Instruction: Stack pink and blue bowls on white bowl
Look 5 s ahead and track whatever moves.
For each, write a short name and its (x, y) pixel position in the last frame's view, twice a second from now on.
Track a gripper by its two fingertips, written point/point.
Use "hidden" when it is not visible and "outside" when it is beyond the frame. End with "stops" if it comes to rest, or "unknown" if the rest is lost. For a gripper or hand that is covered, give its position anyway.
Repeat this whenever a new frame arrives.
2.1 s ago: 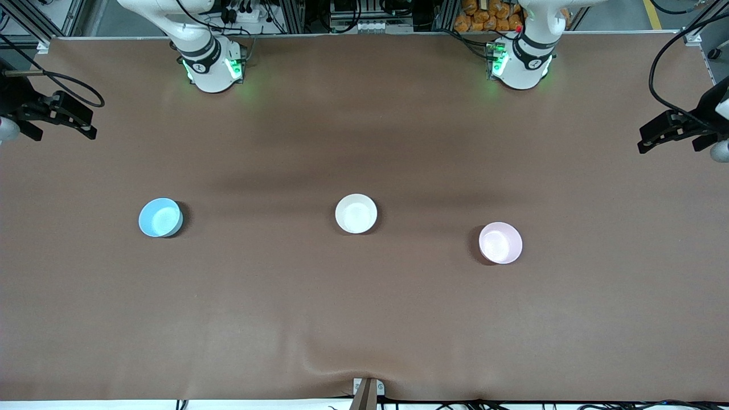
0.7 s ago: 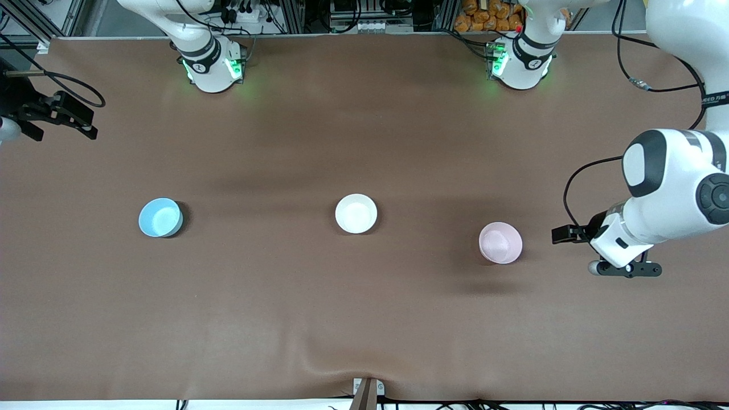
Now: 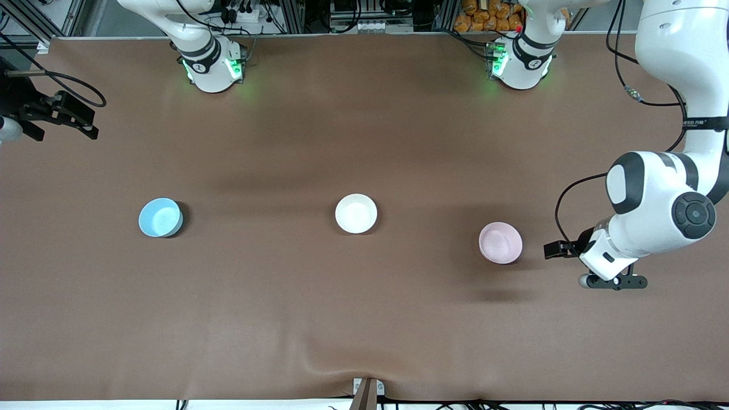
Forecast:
pink bowl: (500, 243) (500, 243) (500, 243) (500, 243) (500, 243) (500, 243) (500, 243) (499, 243) (495, 244) (490, 244) (467, 239)
robot's left gripper: (548, 256)/(581, 256) (545, 259)/(578, 259) (544, 259)/(577, 259) (538, 264)/(570, 264) (527, 262)/(558, 263) (524, 261)/(555, 262) (522, 261)/(553, 262) (512, 257)/(542, 259) (509, 251)/(537, 253) (507, 247)/(516, 248) (485, 247)/(486, 247)

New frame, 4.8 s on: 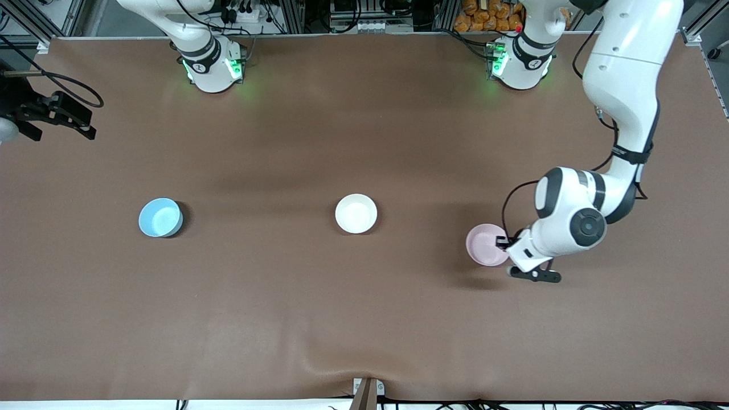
pink bowl: (487, 245) (432, 229) (377, 214) (366, 211) (357, 209) stops
robot's left gripper: (504, 248)/(505, 248) (440, 240)/(441, 240) (397, 217)/(398, 217) (379, 206)/(381, 206) (374, 208)/(375, 208) (372, 212)/(373, 212) (361, 218)/(382, 219) (471, 255)/(507, 248) (522, 254)/(558, 244) (543, 243)/(580, 231) (594, 214)/(634, 203)
robot's right gripper: (42, 136)/(92, 135) (42, 136)/(92, 135) (42, 136)/(92, 135) (42, 136)/(92, 135) (42, 136)/(92, 135) (42, 136)/(92, 135) (42, 136)/(92, 135) (43, 139)/(93, 138) (53, 163)/(99, 164) (72, 186)/(111, 189) (102, 205)/(133, 207)

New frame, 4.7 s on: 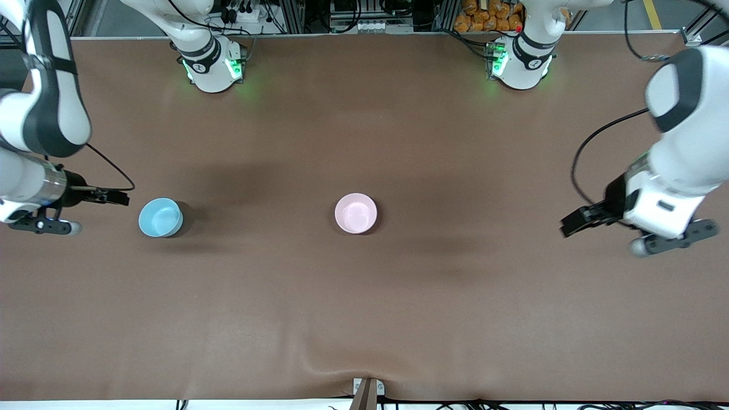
blue bowl: (161, 218) (161, 218) (167, 220) (178, 224) (190, 229) (228, 239) (293, 232) (340, 217) (353, 211) stops
robot's left gripper: (564, 233)/(602, 222) (605, 191)/(647, 179) (613, 156)/(655, 144) (610, 141)/(652, 130) (607, 139)/(649, 129) (606, 137)/(649, 128) (607, 137)/(650, 128) (609, 137)/(652, 128) (616, 143)/(659, 134) stops
robot's right gripper: (90, 197)/(125, 201) (110, 213)/(136, 213) (131, 217)/(146, 217) (140, 217)/(144, 217) (155, 218)/(155, 218) (210, 234)/(211, 234) (274, 223)/(275, 223) (326, 207)/(326, 207) (339, 199)/(340, 199) stops

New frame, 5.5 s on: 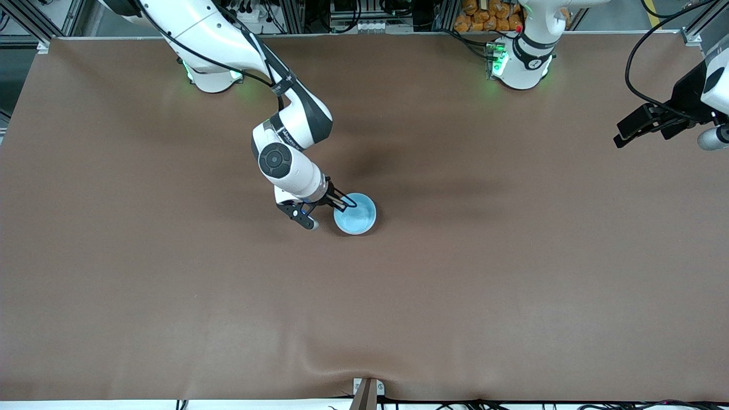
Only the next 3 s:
robot's left gripper: (618, 144)/(661, 136) (618, 143)/(661, 135) (604, 135)/(648, 128) (611, 133)/(657, 128) stops
robot's right gripper: (334, 201)/(342, 206) (304, 212)/(329, 231) (229, 249)/(253, 273) (147, 230)/(181, 248) (76, 179)/(121, 190) (60, 136)/(107, 144) (50, 147)/(99, 153)

